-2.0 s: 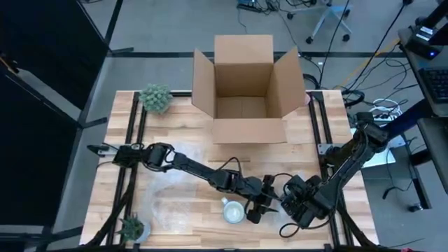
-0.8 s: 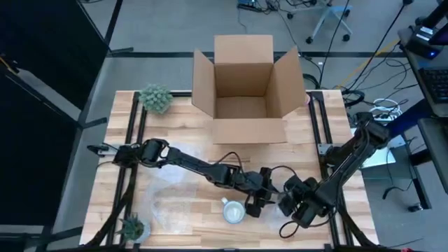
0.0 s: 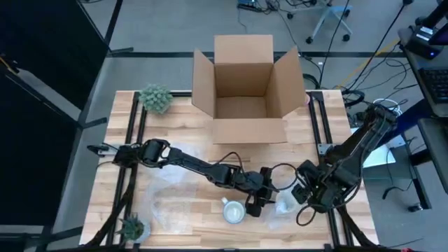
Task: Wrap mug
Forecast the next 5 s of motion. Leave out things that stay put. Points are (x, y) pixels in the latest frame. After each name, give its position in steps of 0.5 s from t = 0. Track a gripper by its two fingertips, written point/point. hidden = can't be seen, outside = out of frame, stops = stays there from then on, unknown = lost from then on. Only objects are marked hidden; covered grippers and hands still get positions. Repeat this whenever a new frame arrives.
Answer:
right gripper: (293, 190)/(295, 195) (287, 194)/(289, 198) (281, 197)/(283, 202) (281, 197)/(283, 202) (286, 198)/(288, 202) (287, 199)/(289, 203) (284, 200)/(286, 204) (282, 200)/(284, 204) (279, 201)/(281, 205) (279, 201)/(281, 205) (284, 198)/(286, 202)

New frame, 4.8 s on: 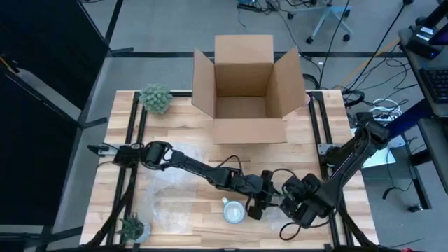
right gripper: (281, 200)/(283, 204) (290, 195)/(292, 199) (290, 194)/(292, 198) (290, 193)/(292, 197) (289, 194)/(291, 198) (289, 196)/(291, 200) (289, 197)/(291, 201) (290, 197)/(292, 201) (290, 197)/(292, 201) (292, 194)/(294, 198) (288, 196)/(290, 200)

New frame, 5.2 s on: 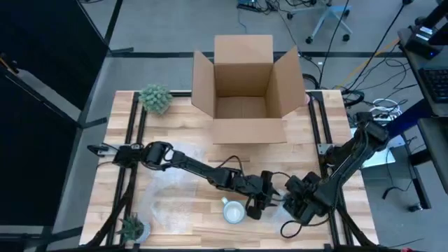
bubble wrap sheet: (286, 209) (288, 208) (288, 208) (290, 208) (291, 207) (294, 205) stops
right gripper: (284, 198)/(286, 202) (295, 195)/(297, 200) (292, 192)/(290, 207) (286, 195)/(284, 213) (286, 195)/(284, 213) (287, 195)/(286, 212) stops

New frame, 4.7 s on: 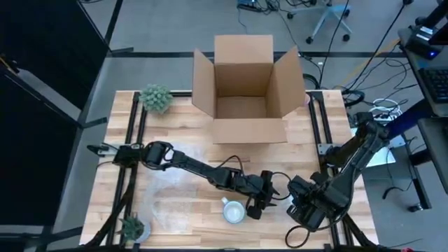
white mug: (295, 203) hidden (296, 204) hidden hidden (297, 205) (297, 205) (298, 204) (297, 201) (299, 193) (297, 180)
bubble wrap sheet: (295, 204) (295, 204) (295, 206) (295, 206) (295, 207) (295, 208) (295, 208) (296, 207) (296, 205) (296, 195) (294, 184)
left gripper: (281, 195)/(277, 206) (280, 194)/(278, 205) (281, 194)/(277, 206) (280, 195)/(277, 206) (280, 195)/(277, 206) (280, 195)/(277, 206) (280, 195)/(277, 206) (279, 195)/(277, 206) (279, 195)/(276, 205) (272, 189)/(269, 200) (247, 182)/(244, 198)
right gripper: (292, 195)/(290, 211) (289, 192)/(285, 210) (292, 192)/(289, 211) (290, 192)/(286, 211) (290, 193)/(287, 211) (292, 193)/(289, 212) (292, 194)/(290, 213) (290, 196)/(291, 213) (288, 196)/(292, 212) (294, 190)/(297, 206) (299, 176)/(299, 196)

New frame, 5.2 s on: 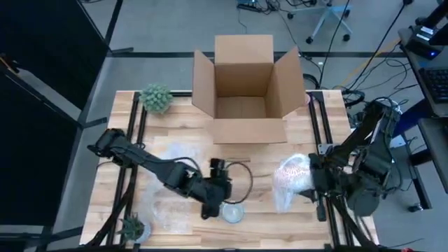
white mug: (295, 175) (273, 145) (252, 116) (234, 95) (230, 103) hidden (232, 106) stops
bubble wrap sheet: (292, 180) (270, 149) (249, 118) (231, 96) (230, 104) hidden (234, 106) stops
left gripper: (232, 179)/(230, 199) (224, 173)/(222, 191) (215, 168)/(214, 182) (209, 163)/(208, 176) stops
right gripper: (299, 169)/(298, 193) (275, 140)/(275, 160) (251, 111)/(252, 128) (231, 90)/(232, 103) (227, 99)/(227, 111) (229, 98)/(228, 112) (244, 91)/(236, 104) (251, 138)/(249, 155) (246, 173)/(242, 190) (239, 191)/(236, 207) (234, 202)/(232, 216)

